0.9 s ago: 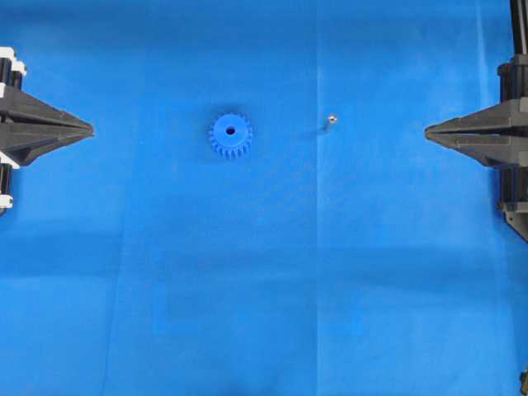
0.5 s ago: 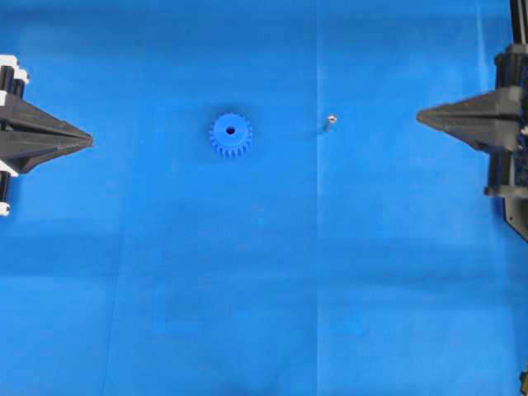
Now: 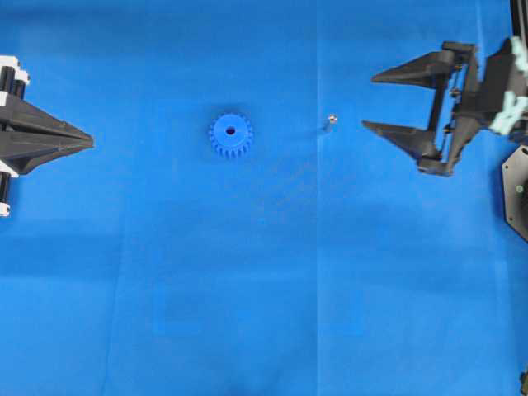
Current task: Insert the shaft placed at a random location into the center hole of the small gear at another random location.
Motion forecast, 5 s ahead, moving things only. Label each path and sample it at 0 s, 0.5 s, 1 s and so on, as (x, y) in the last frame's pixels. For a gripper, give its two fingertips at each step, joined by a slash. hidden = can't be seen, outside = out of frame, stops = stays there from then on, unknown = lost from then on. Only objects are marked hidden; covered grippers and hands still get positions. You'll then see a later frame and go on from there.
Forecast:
small metal shaft: (330, 123) (330, 123) (330, 123) (330, 123) (336, 111) (318, 106) (267, 113) (228, 118) (228, 122) (229, 126) (230, 130)
robot's right gripper: (364, 126)/(376, 77) (329, 130)/(342, 95) (322, 135)/(332, 107) (327, 121)/(329, 117) (331, 111)/(332, 107) (310, 105)/(311, 100) (244, 110)/(245, 105) (220, 118)/(221, 113) (219, 123)/(220, 119) (220, 126)/(221, 122) (223, 132)/(224, 127)

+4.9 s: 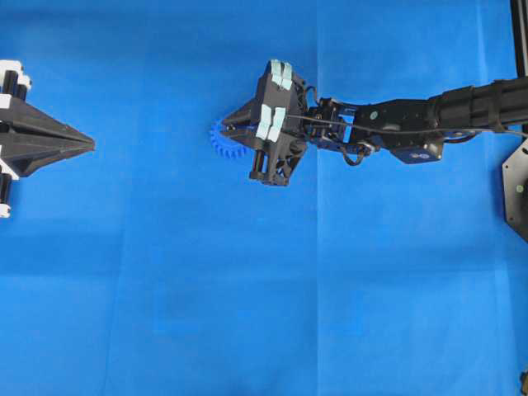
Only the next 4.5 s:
robot's right gripper: (223, 131)/(224, 127) (223, 132)/(224, 128) (221, 148)/(231, 115) (217, 149)/(230, 104) (216, 129)/(228, 78) (248, 135)/(260, 83) (319, 141)/(329, 87) (343, 144)/(351, 89) stops

